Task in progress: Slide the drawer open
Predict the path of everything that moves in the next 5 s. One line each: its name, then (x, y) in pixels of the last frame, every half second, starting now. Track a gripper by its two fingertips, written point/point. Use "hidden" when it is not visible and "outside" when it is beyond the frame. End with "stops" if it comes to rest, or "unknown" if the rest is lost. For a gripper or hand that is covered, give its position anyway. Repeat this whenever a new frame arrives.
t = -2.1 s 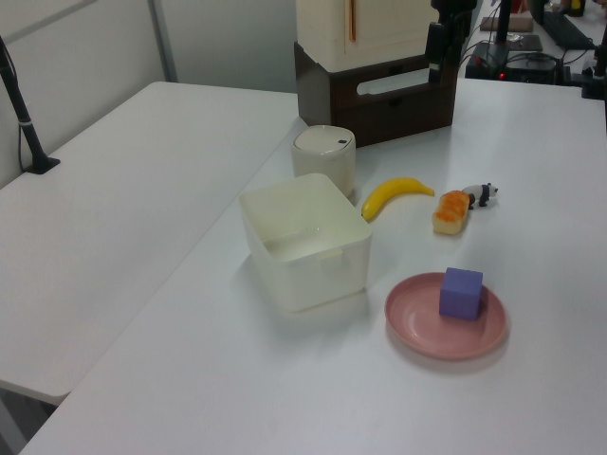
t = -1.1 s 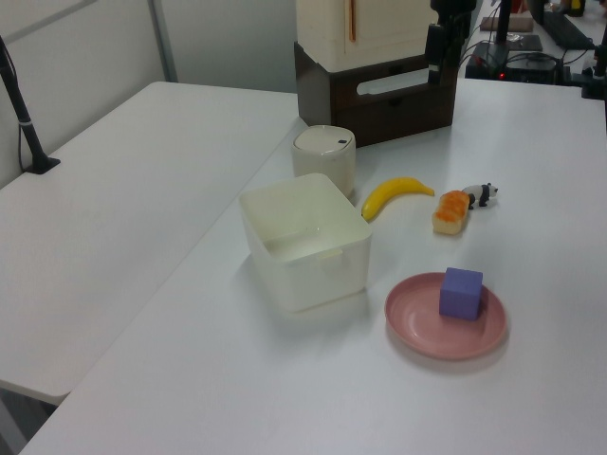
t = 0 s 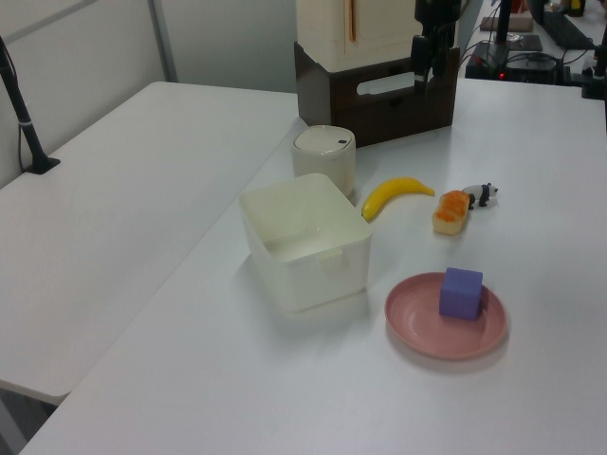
gripper: (437, 73)/(420, 90) (440, 64)/(422, 80) (442, 67)/(424, 83) (430, 58)/(416, 80) (426, 53)/(413, 77) (418, 61)/(405, 87) (415, 68)/(402, 94) (410, 68)/(397, 94) (406, 76)/(394, 101) (405, 85)/(394, 111) (405, 86)/(391, 111)

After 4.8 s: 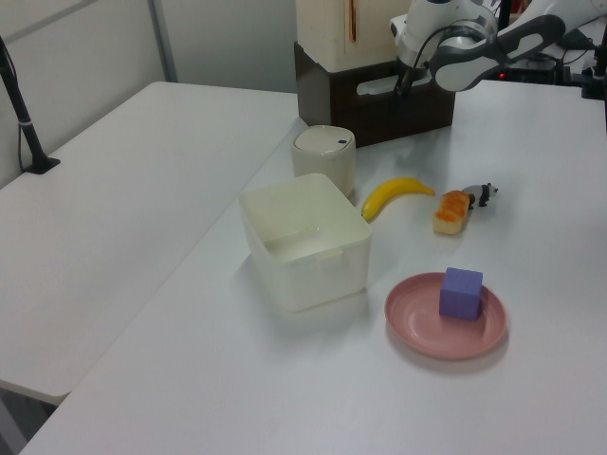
dark brown drawer with white handle: (395, 83) (395, 84) (395, 86) (393, 91) (392, 92) (392, 92) (392, 92) (392, 92) (393, 94) stops
gripper: (405, 85)/(393, 111) (405, 87)/(390, 111) (406, 88)/(389, 112) (404, 93)/(385, 116) (403, 94)/(384, 117) (403, 94)/(384, 117) (403, 94)/(384, 117) (403, 94)/(384, 117) (405, 98)/(387, 122) (403, 103)/(385, 127) (405, 106)/(388, 131)

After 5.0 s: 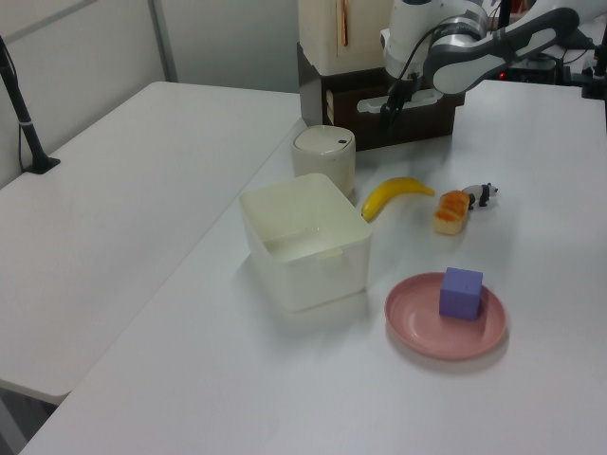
gripper: (404, 106)/(387, 131) (406, 109)/(390, 135) (408, 112)/(392, 139) (408, 112)/(390, 137) (406, 104)/(385, 125) (404, 92)/(378, 106) (421, 65)/(390, 68) (452, 57)/(421, 63) (470, 61)/(441, 73) (467, 68)/(442, 89) (468, 58)/(450, 79)

